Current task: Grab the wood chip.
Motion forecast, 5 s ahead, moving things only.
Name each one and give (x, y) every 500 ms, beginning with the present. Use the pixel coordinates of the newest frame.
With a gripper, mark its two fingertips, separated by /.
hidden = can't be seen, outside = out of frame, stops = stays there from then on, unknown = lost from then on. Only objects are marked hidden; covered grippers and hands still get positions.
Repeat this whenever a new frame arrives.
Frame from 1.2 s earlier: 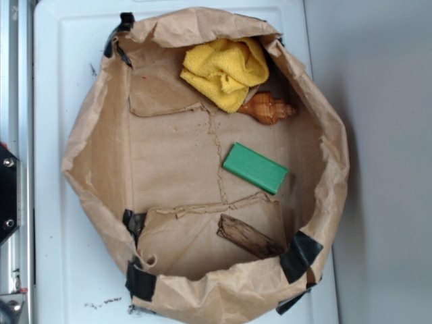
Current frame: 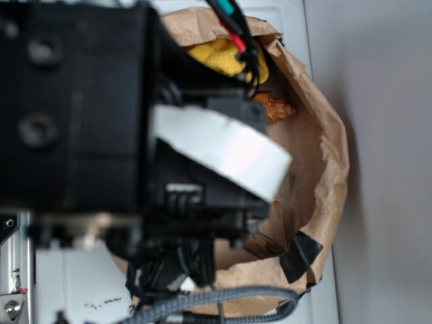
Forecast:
black robot gripper: (192, 111)/(189, 219) (220, 148)/(217, 242) (222, 137)/(219, 219) (222, 133)/(219, 206) (226, 151)/(223, 220) (230, 171)/(227, 238) (235, 191)/(231, 256) (232, 202)/(227, 261) (225, 213)/(219, 252) (221, 219)/(216, 246) (220, 208)/(213, 235)

